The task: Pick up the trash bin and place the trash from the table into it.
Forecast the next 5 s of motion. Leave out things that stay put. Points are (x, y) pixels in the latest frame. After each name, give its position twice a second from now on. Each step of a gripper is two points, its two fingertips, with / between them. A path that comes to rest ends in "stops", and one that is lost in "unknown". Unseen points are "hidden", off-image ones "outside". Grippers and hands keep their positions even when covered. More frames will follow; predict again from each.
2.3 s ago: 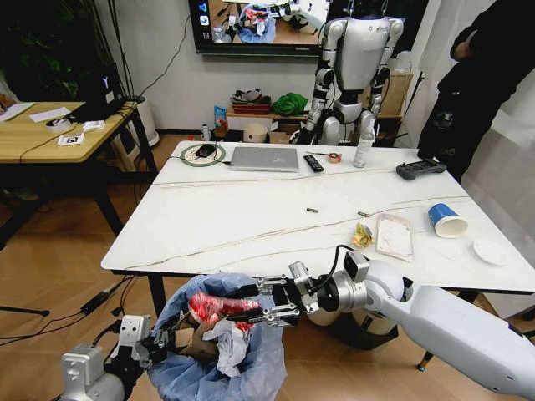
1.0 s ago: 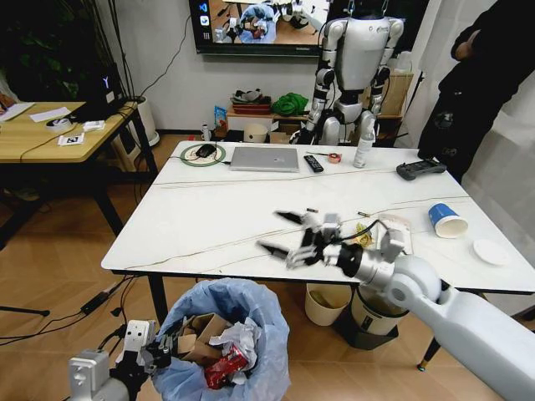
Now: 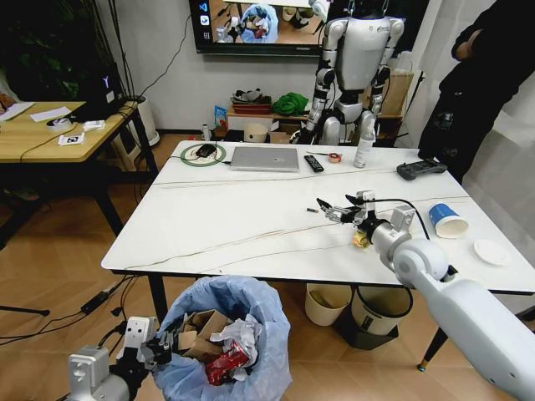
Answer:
small black battery: (312, 210) (312, 210) (312, 210) (312, 210) (312, 210) (312, 210) (312, 210) (314, 210) (310, 208) (284, 205) (235, 219)
robot's right gripper: (344, 197)/(321, 201) (340, 196)/(318, 200) (329, 202)/(308, 210) (324, 207)/(304, 217) (323, 206)/(304, 216) (321, 205)/(303, 213) (315, 207)/(308, 211) (314, 212)/(314, 212) (314, 214)/(314, 214) (295, 199)/(295, 199) (228, 218)/(228, 218)

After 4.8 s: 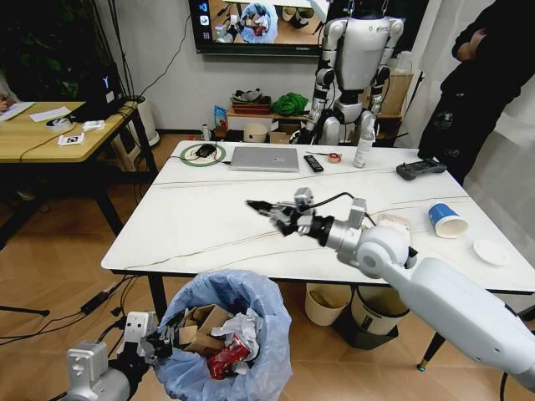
small black battery: (251, 203) (211, 242) (232, 273) (232, 292) hidden hidden hidden hidden hidden hidden hidden
robot's right gripper: (251, 205)/(251, 205) (214, 246)/(214, 246) (234, 274)/(234, 274) (237, 293)/(237, 294) (233, 288)/(233, 303) (238, 275)/(239, 315) (275, 205)/(257, 231) (351, 193)/(323, 203) (376, 189)/(346, 196) (374, 208)/(346, 211) (365, 219)/(339, 221)

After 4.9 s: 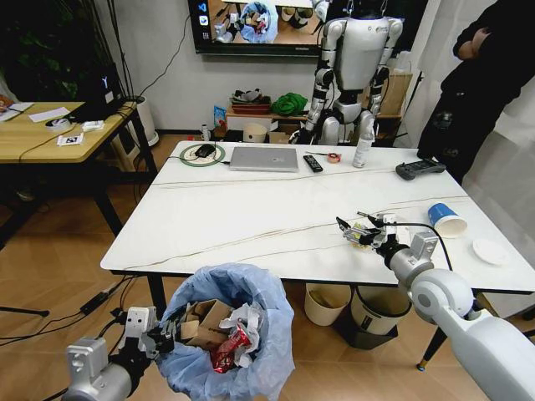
yellow snack wrapper: (362, 235) (362, 235) (362, 235) (362, 235) (359, 236) (359, 236) (345, 217) (301, 196) (233, 213) (205, 248) (206, 279)
robot's right gripper: (367, 218)/(340, 220) (365, 225)/(339, 227) (371, 229)/(345, 230) (369, 230)/(348, 231) (359, 232)/(351, 232) (357, 234)/(357, 235) (349, 217)/(349, 217) (299, 192)/(299, 192) (228, 203)/(228, 203) (192, 244)/(192, 244) (200, 275)/(200, 275)

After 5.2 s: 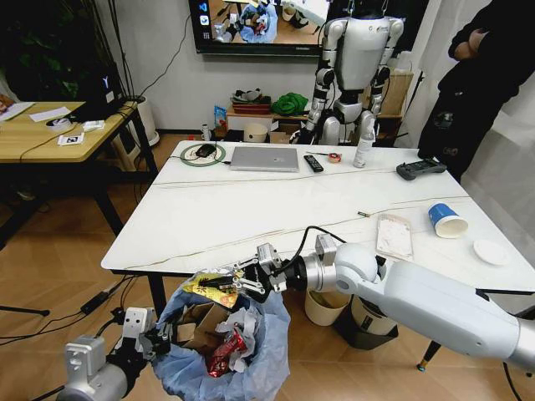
trash bin with blue liner: (222, 336) (222, 336) (222, 337) (222, 338) (223, 340) (226, 346) (226, 352) (225, 360) (225, 359) (226, 353) (228, 348)
red snack wrapper: (225, 353) (225, 355) (225, 357) (225, 358) (225, 362) (226, 369) (226, 378) (224, 385) (224, 384) (226, 376) (228, 371)
yellow snack wrapper: (211, 290) (225, 313) (229, 330) (228, 336) (230, 339) (232, 345) (233, 352) (232, 360) (232, 359) (233, 352) (234, 347)
robot's left gripper: (176, 312)/(176, 312) (176, 313)/(176, 313) (176, 314)/(176, 314) (177, 314)/(177, 314) (177, 315)/(177, 315) (185, 318)/(185, 318) (183, 325)/(183, 325) (184, 330)/(184, 330) (183, 332)/(183, 332) (181, 327)/(182, 327) (185, 320)/(185, 320)
robot's right gripper: (205, 284)/(205, 284) (219, 292)/(219, 296) (222, 283)/(221, 307) (222, 270)/(220, 310) (243, 184)/(228, 214) (351, 168)/(325, 175) (402, 182)/(373, 183) (409, 196)/(380, 197) (403, 198)/(376, 200) (392, 203)/(366, 205) (395, 207)/(370, 210)

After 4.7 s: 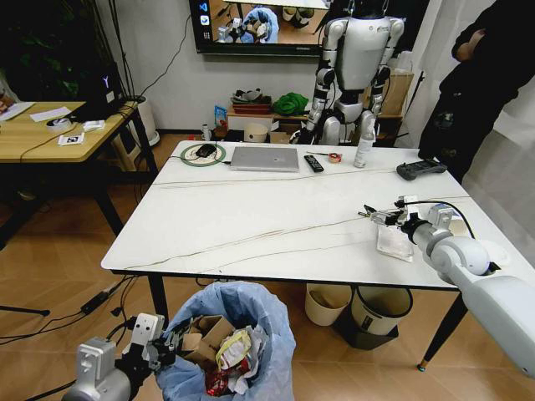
trash bin with blue liner: (227, 350) (228, 346) (230, 343) stops
red snack wrapper: (227, 373) (228, 369) (230, 364) stops
yellow snack wrapper: (233, 349) (235, 345) (237, 340) stops
small green and gold battery: (364, 214) (364, 214) (364, 214) (364, 214) (364, 214) (363, 214) (361, 214) (361, 215) (358, 211) (338, 191) (290, 196)
robot's left gripper: (183, 323)/(183, 323) (185, 318)/(185, 318) (186, 314)/(187, 314) stops
robot's right gripper: (393, 204)/(367, 207) (393, 205)/(368, 209) (377, 204)/(354, 209) (370, 210)/(348, 215) (371, 212)/(349, 217) (370, 214)/(349, 219) (363, 216)/(355, 218) (360, 218)/(360, 218) (360, 215)/(360, 216) (349, 194)/(348, 194) (286, 202)/(286, 202)

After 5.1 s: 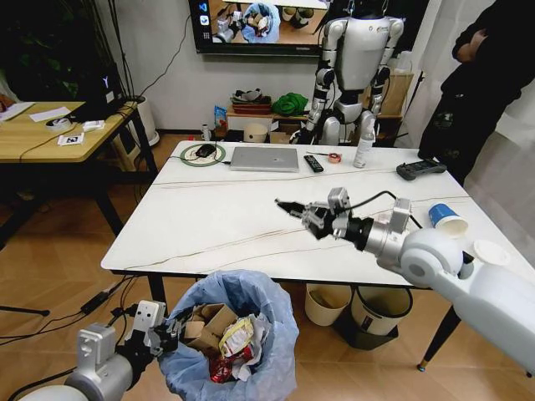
small green and gold battery: (281, 203) (259, 244) (254, 275) (250, 285) hidden hidden hidden hidden hidden hidden hidden
robot's right gripper: (281, 208)/(281, 208) (261, 248)/(261, 248) (259, 280)/(259, 280) (256, 288)/(256, 288) (252, 289)/(252, 290) (252, 278)/(251, 303) (255, 266)/(254, 309) (295, 200)/(279, 232) (366, 181)/(337, 196) (405, 214)/(373, 226) (413, 228)/(381, 239)

